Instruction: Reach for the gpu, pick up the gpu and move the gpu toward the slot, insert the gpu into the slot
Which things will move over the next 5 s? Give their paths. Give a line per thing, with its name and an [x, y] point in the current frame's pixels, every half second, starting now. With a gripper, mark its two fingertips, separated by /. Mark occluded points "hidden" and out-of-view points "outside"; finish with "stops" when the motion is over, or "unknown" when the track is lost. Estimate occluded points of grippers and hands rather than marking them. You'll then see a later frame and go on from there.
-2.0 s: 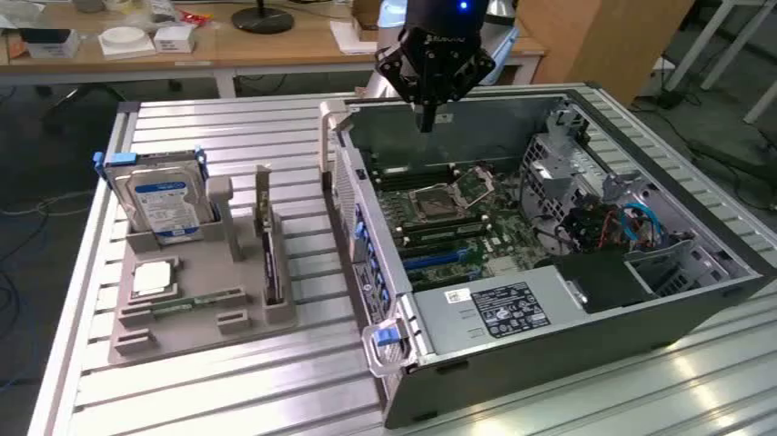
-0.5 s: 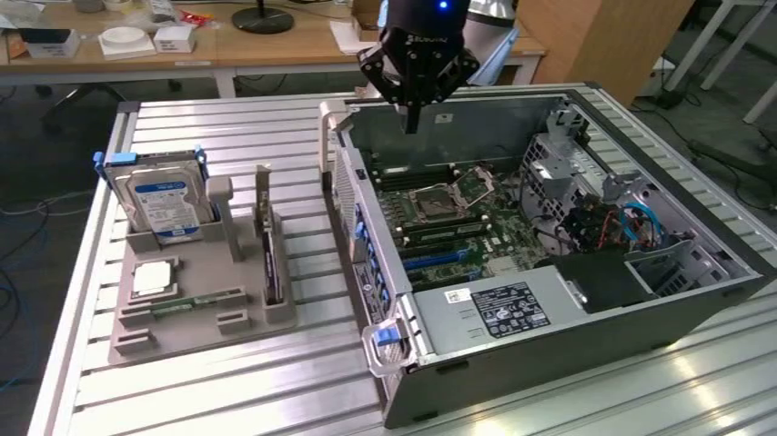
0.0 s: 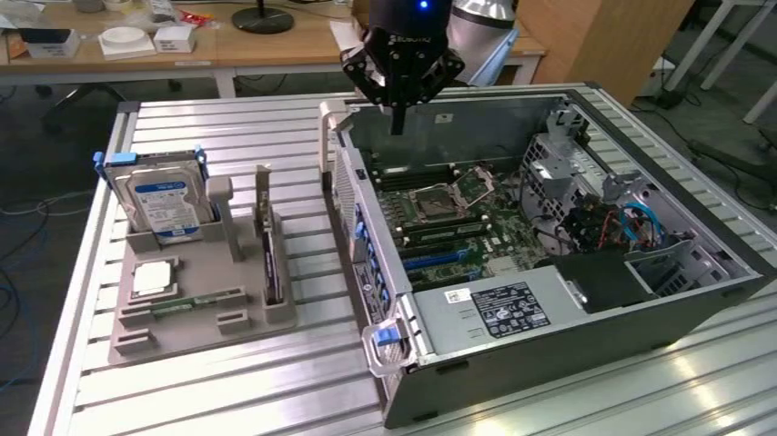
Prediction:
gripper: [395, 132]/[395, 132] [383, 133]/[383, 133] [371, 134]/[371, 134] [360, 135]/[360, 135] [350, 136]/[350, 136] [340, 137]/[340, 137] [330, 138]/[329, 138] [320, 139]/[319, 139] [310, 140]/[310, 140] [299, 141]/[299, 141] [286, 142]/[286, 142]

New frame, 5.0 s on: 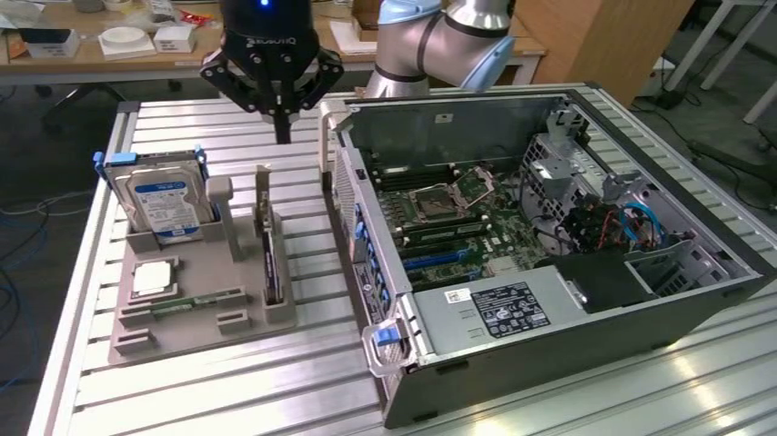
gripper: [286, 142]/[286, 142] [272, 143]/[272, 143] [260, 144]/[259, 144] [248, 146]/[248, 146] [243, 146]/[242, 146] [243, 146]/[242, 146] [243, 146]/[242, 146] [243, 146]/[242, 146] [252, 146]/[233, 147] [263, 143]/[221, 146] [268, 142]/[214, 145]

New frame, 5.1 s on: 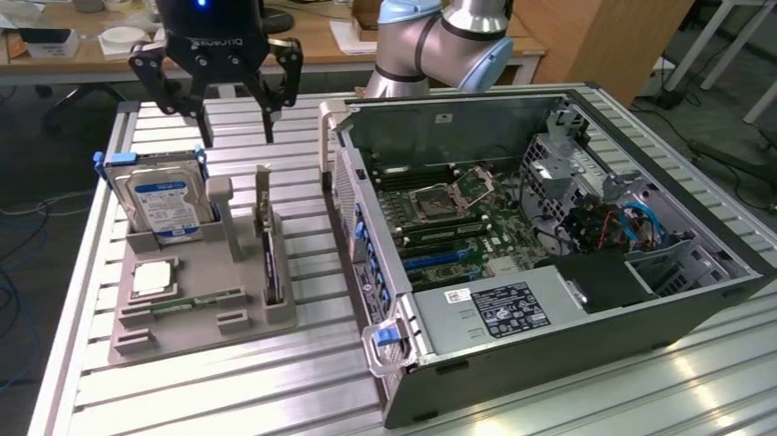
gripper: [268, 141]/[214, 146] [267, 141]/[213, 147] [268, 144]/[214, 150] [268, 148]/[215, 154] [269, 153]/[216, 159] [270, 157]/[217, 163] [271, 161]/[218, 167] [272, 167]/[219, 173] [273, 172]/[221, 179] [277, 178]/[226, 185] [282, 183]/[232, 190]

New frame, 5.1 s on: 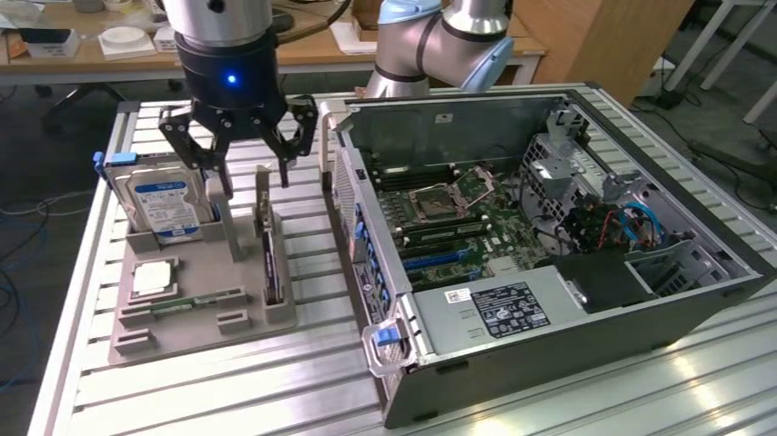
gripper: [282, 184]/[232, 191] [285, 190]/[235, 197] [286, 195]/[237, 202] [287, 201]/[239, 208] [287, 206]/[240, 213] [288, 212]/[242, 219] [289, 217]/[243, 224] [290, 222]/[244, 229] [290, 227]/[245, 234] [291, 231]/[246, 239] [291, 236]/[247, 244]

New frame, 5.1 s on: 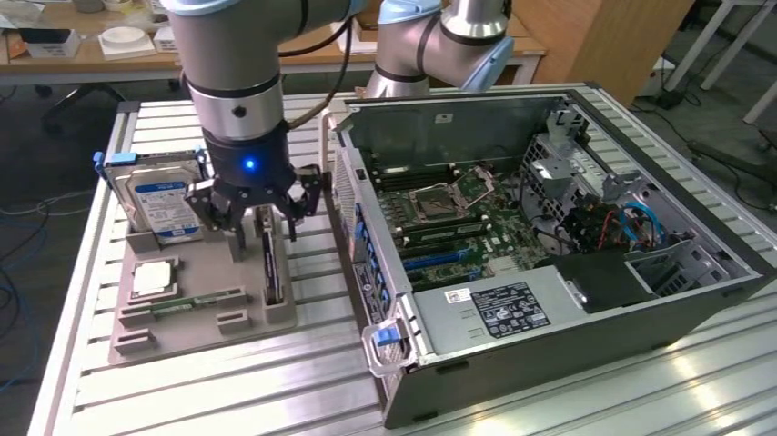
gripper: [291, 237]/[247, 244] [292, 241]/[248, 249] [292, 246]/[249, 253] [293, 250]/[250, 257] stops

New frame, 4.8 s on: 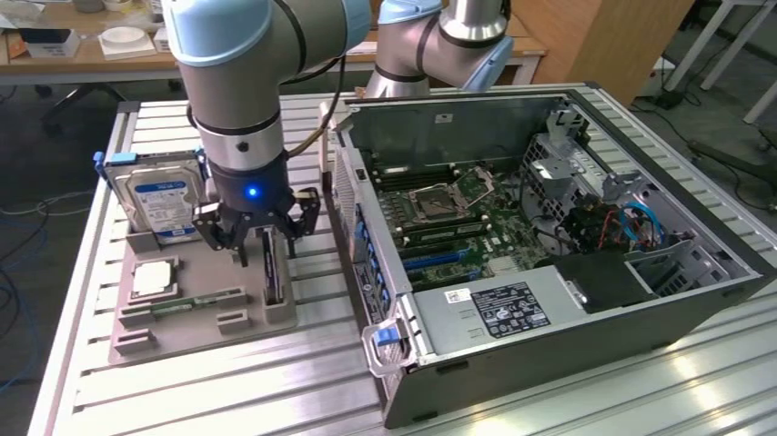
graphics card: [267, 242] [267, 242] [267, 242] [267, 242] [267, 242] [267, 242] [268, 242] [268, 242] [267, 239] [266, 233] [264, 226]
gripper: [291, 253]/[249, 261] [291, 253]/[249, 261] [286, 255]/[255, 261] [280, 257]/[262, 260] [280, 257]/[262, 260] [280, 257]/[262, 260] [277, 258]/[264, 260] [277, 258]/[264, 260] [277, 255]/[264, 257] [275, 248]/[262, 250] [275, 242]/[261, 245]

